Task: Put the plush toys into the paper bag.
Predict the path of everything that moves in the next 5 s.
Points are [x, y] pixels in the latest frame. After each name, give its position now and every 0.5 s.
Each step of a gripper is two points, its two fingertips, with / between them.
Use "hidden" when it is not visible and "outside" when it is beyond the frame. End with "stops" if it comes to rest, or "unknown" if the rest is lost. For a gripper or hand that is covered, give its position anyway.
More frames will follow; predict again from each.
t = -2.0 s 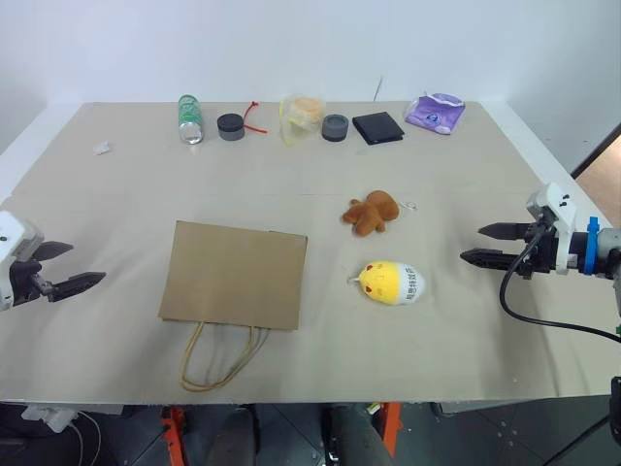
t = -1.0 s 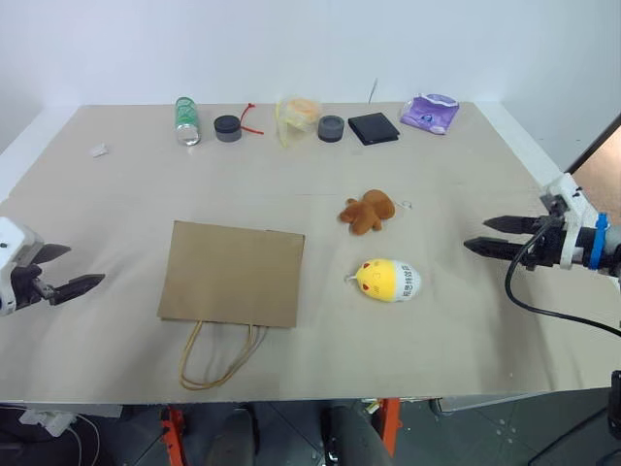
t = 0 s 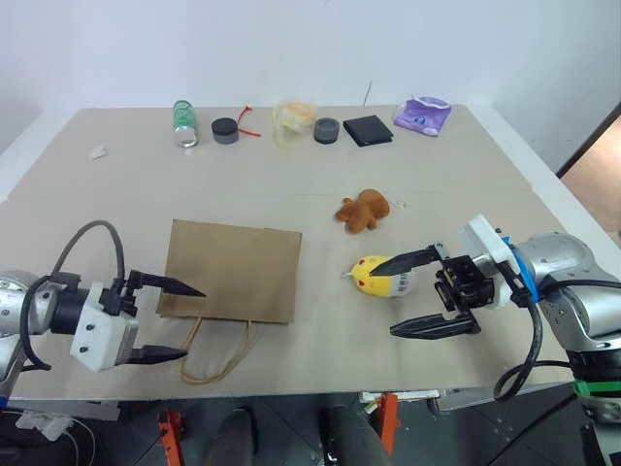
brown paper bag: [231, 274] [231, 274] [231, 274] [231, 274] [229, 271] [229, 272] [229, 272] [229, 273] [229, 273] [242, 241] [245, 241]
left gripper: [207, 296]/[189, 352] [186, 306]/[167, 357] [193, 307]/[175, 356] [203, 306]/[186, 355] [203, 300]/[192, 350] [191, 320]/[180, 372] [200, 317]/[188, 368] [207, 318]/[197, 357] [218, 332]/[215, 342] [244, 249]/[244, 256] [250, 235]/[249, 241]
right gripper: [369, 274]/[389, 331] [370, 276]/[389, 333] [370, 276]/[388, 332] [368, 277]/[386, 333] [364, 281]/[381, 337] [362, 282]/[378, 338] [357, 282]/[374, 338] [355, 280]/[370, 335] [353, 278]/[368, 333] [334, 267]/[334, 301] [271, 259]/[269, 265]

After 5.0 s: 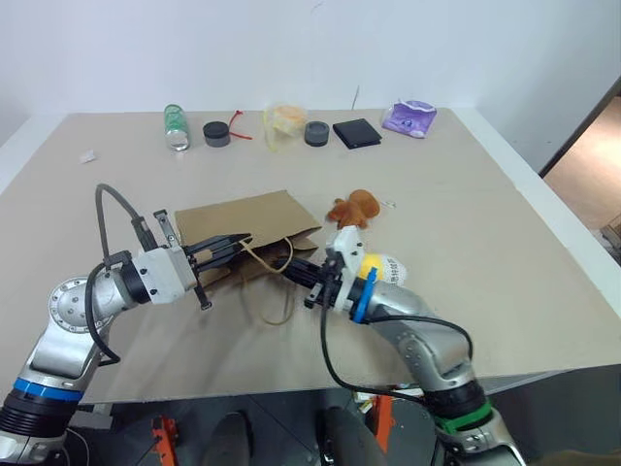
brown paper bag: [245, 241] [243, 243] [236, 236] [233, 235] stops
yellow and white plush chick: [378, 275] [378, 275] [378, 275] [378, 275] [378, 275] [377, 278] [318, 263] [268, 247] [246, 237] [246, 225] [238, 234]
left gripper: [250, 235]/[249, 241] [242, 215]/[243, 221] [203, 139]/[207, 145] [217, 177]/[221, 183] [227, 201]/[231, 207] [225, 201]/[229, 207] [225, 198]/[229, 204] [226, 195]/[229, 201] [224, 187]/[228, 193] [220, 184]/[224, 190] [218, 180]/[222, 186]
right gripper: [271, 259]/[269, 265] [254, 251]/[251, 257] [262, 267]/[259, 273] [251, 258]/[248, 264] [356, 218]/[341, 250] [374, 261]/[367, 279] [315, 250]/[309, 262] [265, 239]/[260, 246] [244, 227]/[238, 235] [299, 205]/[281, 228] [342, 198]/[334, 216]

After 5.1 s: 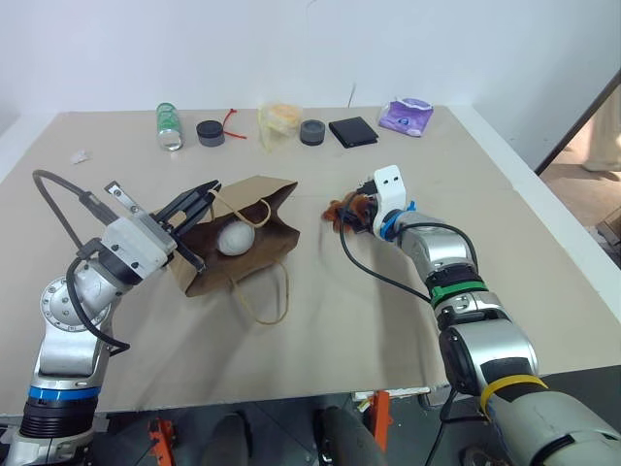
yellow and white plush chick: [236, 237] [237, 235] [234, 234] [228, 232] [223, 235] [223, 242] [222, 241] [225, 236] [241, 239] [236, 242] [236, 242]
brown plush bear: [350, 212] [341, 182] [314, 254] [258, 247] [243, 249] [246, 261] [247, 258] [250, 239] [244, 217] [238, 224] [238, 224]
left gripper: [217, 180]/[221, 185] [217, 179]/[221, 185] [215, 178]/[219, 183] [216, 178]/[220, 184] [216, 178]/[219, 184] [215, 176]/[219, 182] [215, 175]/[219, 181] [208, 171]/[212, 177] [170, 154]/[177, 158] [139, 155]/[195, 186] [102, 201]/[160, 210]
right gripper: [349, 197]/[345, 214] [348, 170]/[345, 178] [322, 239]/[317, 244] [264, 233]/[260, 240] [270, 237]/[264, 261] [300, 258]/[292, 305] [285, 280]/[280, 319] [299, 268]/[296, 274] [302, 194]/[299, 201] [312, 161]/[283, 224] [323, 180]/[307, 204]

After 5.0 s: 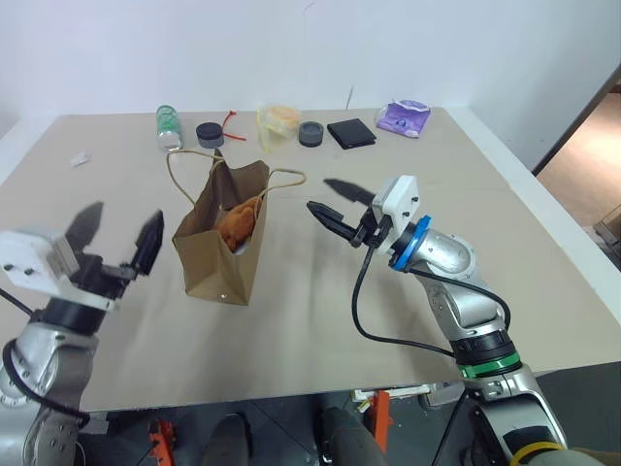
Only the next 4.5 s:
brown paper bag: [222, 233] [219, 231] [209, 230] [206, 229] [217, 229] [241, 229] [265, 229] [271, 275] [264, 281] [257, 287]
brown plush bear: [238, 224] [225, 218] [203, 207] [200, 206] [211, 205] [233, 200] [254, 195] [269, 250] [260, 263] [251, 276]
left gripper: [102, 201]/[160, 210] [166, 233]/[220, 256] [158, 242]/[212, 258] [167, 242]/[216, 255] [186, 237]/[225, 246] [212, 236]/[234, 242] [238, 235]/[242, 239] [229, 259]/[232, 276] [206, 245]/[209, 279] [183, 230]/[186, 281]
right gripper: [323, 180]/[307, 204] [232, 243]/[231, 248] [211, 240]/[210, 246] [201, 235]/[200, 240] [222, 225]/[221, 230] [279, 209]/[277, 214] [336, 193]/[334, 198] [345, 200]/[344, 205] [349, 207]/[348, 212] [353, 214]/[352, 218]

